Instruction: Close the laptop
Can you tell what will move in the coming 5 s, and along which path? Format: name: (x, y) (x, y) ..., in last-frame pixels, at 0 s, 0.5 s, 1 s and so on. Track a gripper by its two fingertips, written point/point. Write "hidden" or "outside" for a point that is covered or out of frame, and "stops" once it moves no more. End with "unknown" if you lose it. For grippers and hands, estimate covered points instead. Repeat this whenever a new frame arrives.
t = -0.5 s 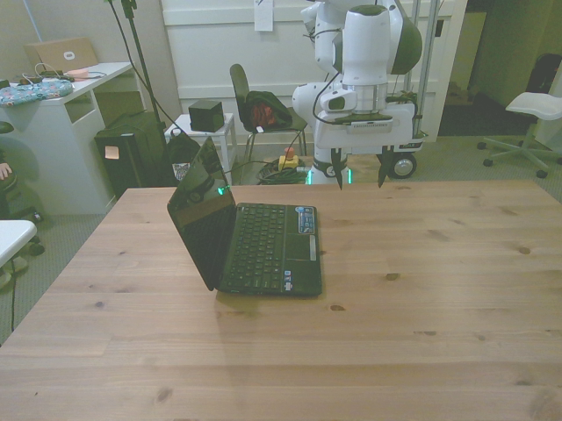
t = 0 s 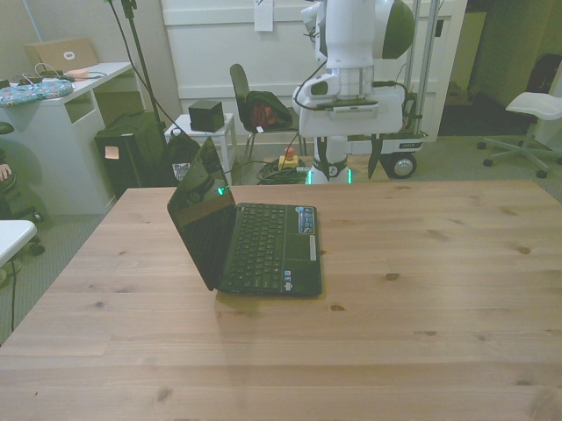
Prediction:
black laptop: (243, 230) (243, 230) (243, 230) (243, 230) (243, 230) (243, 230) (243, 230) (243, 230) (243, 230) (244, 229) (256, 234)
robot gripper: (328, 180)/(369, 179) (261, 158)/(299, 157) (195, 135)/(230, 134) (143, 124)/(175, 123) (144, 154)/(179, 154) (145, 173)/(182, 173) (149, 173)/(177, 174) (158, 172)/(164, 172) (165, 175)/(169, 175) (184, 181)/(189, 181) (220, 197)/(224, 197)

